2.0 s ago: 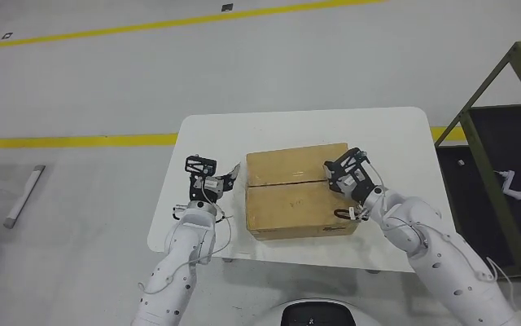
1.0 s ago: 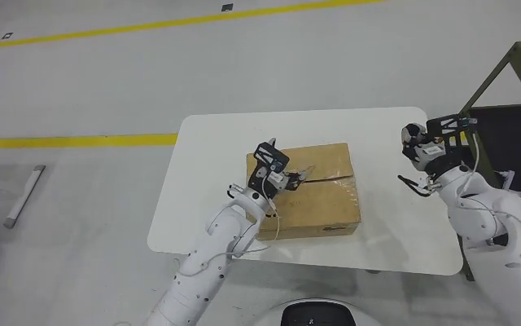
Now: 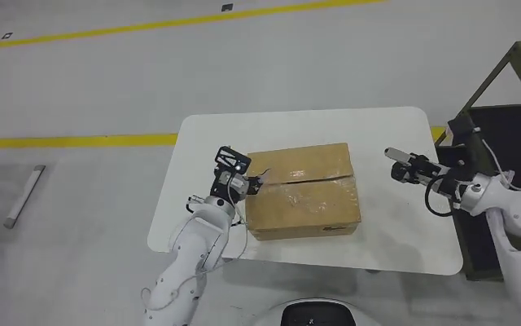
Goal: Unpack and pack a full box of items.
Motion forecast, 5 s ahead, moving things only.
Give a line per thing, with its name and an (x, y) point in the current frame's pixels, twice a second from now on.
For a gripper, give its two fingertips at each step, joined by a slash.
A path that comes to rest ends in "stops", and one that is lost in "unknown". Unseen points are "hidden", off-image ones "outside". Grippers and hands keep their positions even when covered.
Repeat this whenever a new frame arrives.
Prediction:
clear packing tape strip: (300, 186) (298, 187) (294, 190) (283, 195) (274, 196) (272, 196) (272, 186) (275, 177) (289, 176) (295, 178) (299, 179)
robot's left gripper: (225, 149)/(272, 173) (181, 171)/(231, 185) (175, 170)/(226, 182) (175, 170)/(226, 182) (175, 170)/(226, 182) (175, 170)/(226, 182) (175, 170)/(226, 182) (177, 167)/(229, 179) (204, 156)/(245, 170) (237, 157)/(256, 165) (267, 167)/(268, 167)
robot's right gripper: (386, 151)/(394, 168) (376, 154)/(379, 171) (319, 191)/(332, 210) (307, 200)/(334, 208) (290, 204)/(319, 207) (285, 207)/(307, 207) (293, 205)/(294, 205) (304, 174)/(304, 174) (325, 173)/(325, 173) (339, 175)/(339, 175) (342, 174)/(343, 174)

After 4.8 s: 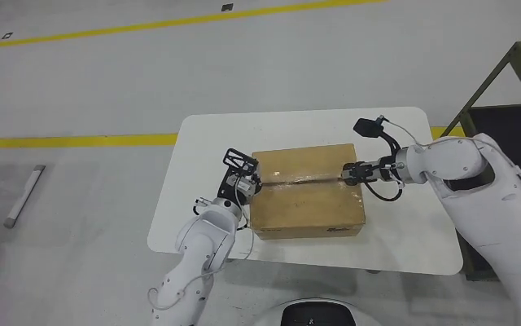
robot's left gripper: (254, 162)/(260, 164) (276, 171)/(278, 173) (277, 178)/(278, 178) (278, 178)/(279, 178) (299, 177)/(299, 177) (325, 176)/(325, 176) (342, 176)/(342, 177) (266, 150)/(296, 170) (161, 172)/(212, 185) (167, 177)/(216, 192) (185, 171)/(232, 190)
robot's right gripper: (340, 176)/(341, 176) (342, 174)/(342, 174) (343, 175)/(343, 175) (339, 175)/(352, 174) (364, 149)/(395, 153) (398, 141)/(410, 144) (426, 145)/(427, 145) (397, 145)/(397, 145) (294, 180)/(295, 180) (283, 181)/(283, 181) (310, 177)/(310, 177)

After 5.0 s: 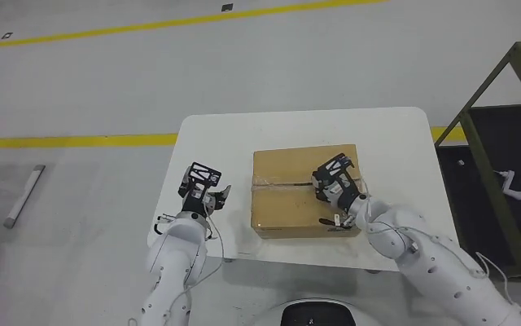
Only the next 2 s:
brown cardboard box: (309, 191) (309, 191) (305, 191) (298, 192) (292, 194)
clear packing tape strip: (306, 184) (306, 184) (303, 184) (297, 184) (291, 185)
robot's left gripper: (185, 171)/(232, 190) (194, 167)/(241, 188) (193, 163)/(242, 183) (207, 157)/(259, 182) (220, 167)/(273, 192)
robot's right gripper: (310, 177)/(310, 177) (350, 170)/(350, 169) (374, 179)/(375, 179) (365, 165)/(366, 165) (472, 170)/(472, 170)

